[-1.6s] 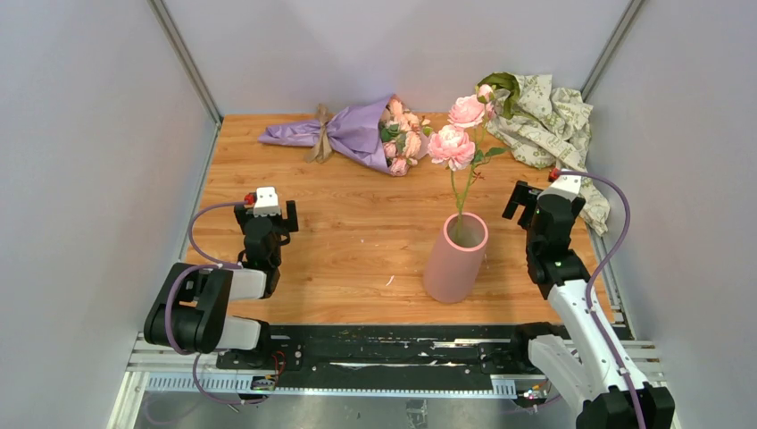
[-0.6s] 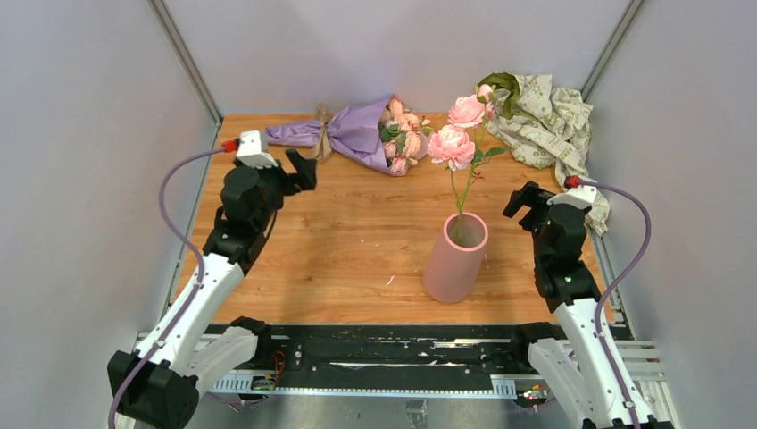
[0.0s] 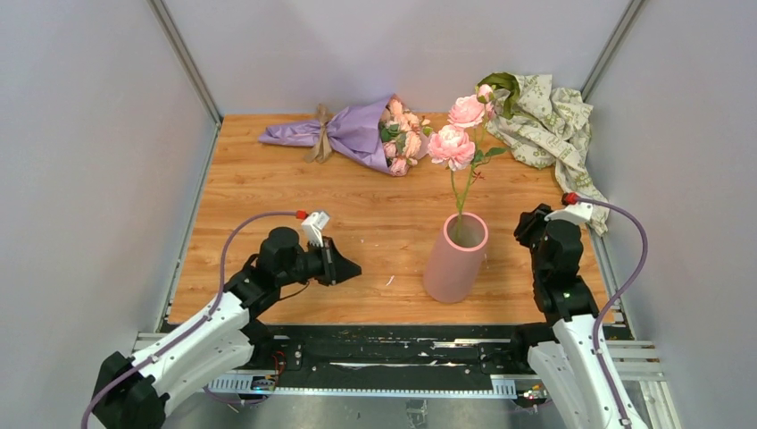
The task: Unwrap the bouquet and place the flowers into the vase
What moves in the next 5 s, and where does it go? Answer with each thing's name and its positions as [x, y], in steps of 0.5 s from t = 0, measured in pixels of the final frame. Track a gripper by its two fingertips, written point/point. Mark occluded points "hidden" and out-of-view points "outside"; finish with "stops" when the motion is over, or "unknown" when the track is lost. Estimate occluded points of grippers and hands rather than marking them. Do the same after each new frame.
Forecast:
pink vase with peony stem: [455, 257] [455, 257] [455, 257] [456, 257] [457, 255] [463, 246] [471, 233] [479, 220] [484, 212] stops
robot's left gripper: [361, 272]/[361, 272] [413, 329]/[413, 329] [428, 318]/[428, 318] [438, 305]/[438, 305] [440, 302]/[440, 302] [443, 289]/[443, 289] [448, 277]/[448, 277] [453, 265]/[453, 265] [455, 252]/[455, 252] stops
robot's right gripper: [524, 213]/[532, 217] [528, 227]/[528, 227] [533, 232]/[533, 232] [532, 234]/[532, 234] [531, 235]/[531, 235] [525, 237]/[525, 237] [515, 246]/[515, 246] [512, 247]/[512, 247] [507, 250]/[507, 250] [493, 268]/[493, 268] [481, 274]/[481, 274]

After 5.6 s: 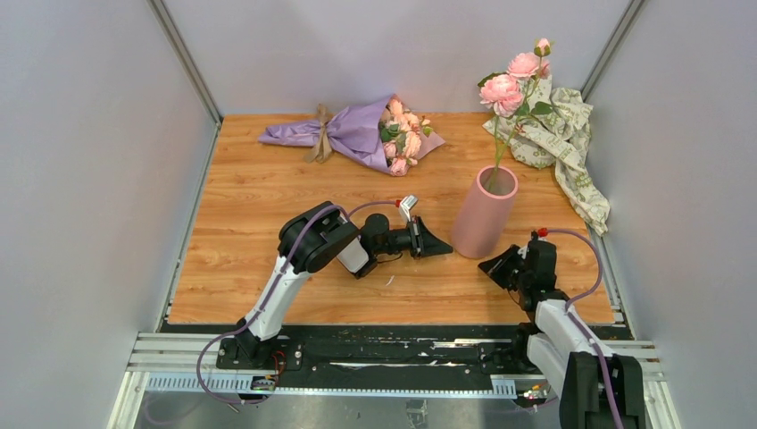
pink vase with peony stem: [484, 212] [481, 206] [476, 198] [470, 187] stops
purple-wrapped bouquet: [362, 135] [362, 135] [362, 135] [362, 135] [362, 135] [362, 135] [362, 135] [362, 135] [362, 136] [356, 150] [349, 174]
tan ribbon: [322, 135] [322, 135] [322, 135] [322, 135] [322, 135] [322, 135] [322, 135] [322, 135] [322, 134] [316, 138] [308, 163]
robot's left gripper: [452, 250]/[452, 250] [443, 248]/[443, 248] [442, 245]/[442, 245] [440, 245]/[440, 245] [426, 234]/[426, 234] [336, 177]/[367, 171] [320, 159]/[340, 145] [325, 163]/[332, 142] [332, 148]/[334, 136] [329, 149]/[329, 149] [308, 180]/[308, 180]
robot's right gripper: [482, 265]/[482, 265] [483, 256]/[483, 256] [477, 246]/[477, 246] [477, 230]/[477, 230] [484, 231]/[484, 231] [480, 218]/[498, 225] [412, 238]/[432, 234] [409, 236]/[428, 231] [409, 238]/[428, 233] [407, 239]/[425, 234] [388, 236]/[402, 231]

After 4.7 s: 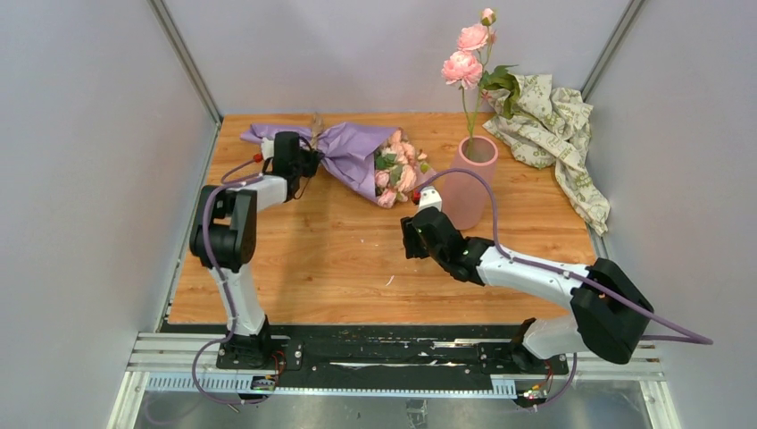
purple-wrapped bouquet: [352, 156] [347, 183] [345, 194] [345, 193] [347, 200] [337, 204] [334, 211] stops
tan ribbon: [313, 141] [305, 174] [300, 190] [298, 191] [300, 207] [314, 224] [330, 232] stops
robot's left gripper: [322, 154]/[322, 154] [303, 196]/[312, 177] [283, 154]/[306, 132] [268, 175]/[289, 157] [268, 198]/[292, 182] [274, 226]/[301, 212] [288, 242]/[317, 229] [291, 204]/[318, 188] [308, 205]/[333, 189] stops
robot's right gripper: [404, 240]/[422, 235] [382, 241]/[396, 236] [355, 259]/[355, 259] [355, 262]/[355, 262] [357, 242]/[357, 242] [360, 213]/[360, 213] [361, 199]/[361, 199] [348, 213]/[355, 208] [356, 249]/[365, 242] [351, 257]/[366, 246] [358, 250]/[360, 249]

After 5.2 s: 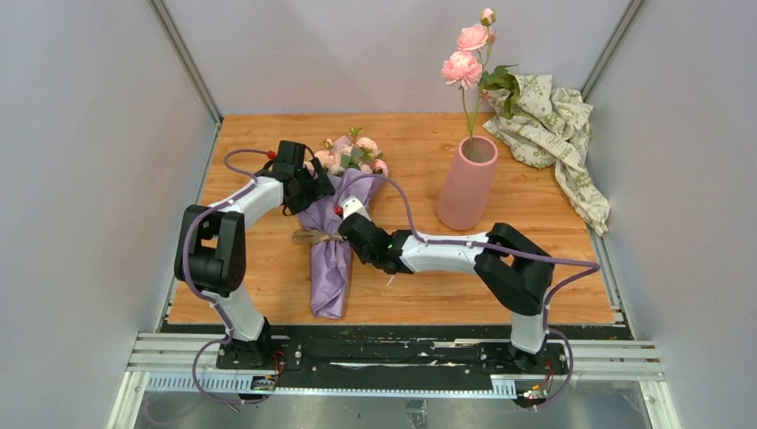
purple-wrapped bouquet: [338, 214] [353, 212] [354, 212] [360, 216] stops
tan ribbon: [328, 237] [355, 238] [355, 238] [362, 240] [365, 243] [368, 245] stops
robot's left gripper: [309, 208]/[334, 193] [311, 206]/[336, 191] [335, 176]/[359, 162] [357, 211]/[378, 197] [359, 208]/[381, 195] [332, 215]/[352, 197] [323, 241]/[329, 219] [333, 243]/[338, 223] [342, 245]/[348, 225] [349, 237]/[354, 226] [358, 222]/[358, 222]
robot's right gripper: [363, 245]/[363, 245] [371, 227]/[371, 227] [372, 234]/[372, 234] [385, 222]/[385, 222] [443, 209]/[450, 206] [399, 237]/[419, 224] [389, 240]/[407, 227] [394, 239]/[413, 227] [407, 237]/[426, 226] stops

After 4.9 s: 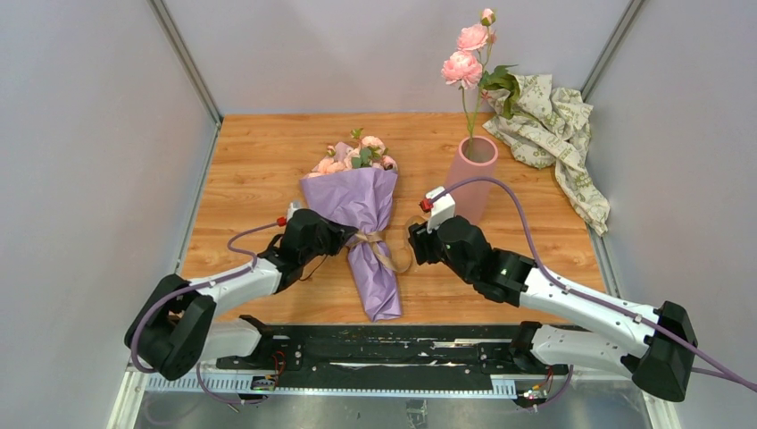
purple-wrapped bouquet: [360, 216] [360, 216] [360, 216] [360, 216] [360, 216] [360, 216] [361, 216] [371, 214] [388, 220] stops
tan ribbon: [374, 245] [371, 239] [340, 247] [343, 261] [343, 261] [343, 261] [343, 261] [350, 258] [363, 260] stops
robot's left gripper: [356, 228]/[356, 228] [342, 204]/[342, 204] [238, 223]/[255, 200] [288, 209]/[318, 190] [322, 208]/[349, 192] [328, 216]/[352, 200] [327, 216]/[351, 200] [332, 217]/[355, 201] [337, 213]/[360, 198] [332, 199]/[357, 184] [362, 221]/[387, 209]
robot's right gripper: [410, 238]/[429, 227] [387, 234]/[402, 225] [361, 236]/[375, 227] [361, 245]/[370, 239] [359, 243]/[371, 236] [354, 239]/[366, 231] [362, 239]/[362, 239] [370, 233]/[370, 233] [390, 235]/[395, 232] [390, 249]/[400, 242] [396, 247]/[405, 241]

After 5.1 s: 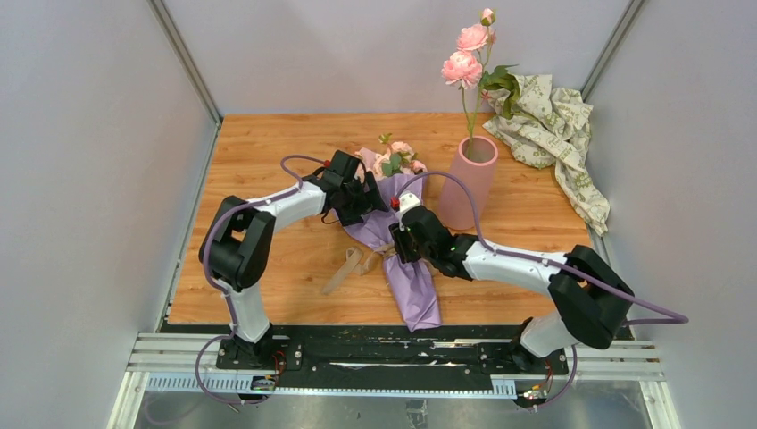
purple-wrapped bouquet: [393, 222] [398, 218] [403, 214] stops
tan ribbon: [365, 261] [367, 260] [368, 260] [370, 257] [370, 257] [371, 257] [373, 257] [387, 243] [434, 222] [502, 216] [456, 244]
robot's left gripper: [362, 222]/[387, 209] [365, 221]/[389, 209] [372, 210]/[395, 198] [374, 208]/[397, 195] [373, 205]/[397, 193] [373, 205]/[396, 193] [373, 205]/[396, 193] [373, 205]/[397, 192] [373, 204]/[397, 191] [367, 204]/[392, 193] [353, 173]/[381, 162]
robot's right gripper: [396, 247]/[406, 242] [399, 244]/[399, 244] [404, 242]/[404, 242] [412, 242]/[412, 242] [410, 249]/[423, 242] [401, 230]/[414, 224] [406, 229]/[407, 229] [412, 217]/[412, 217] [471, 191]/[471, 191] [597, 151]/[597, 151] [492, 211]/[508, 206]

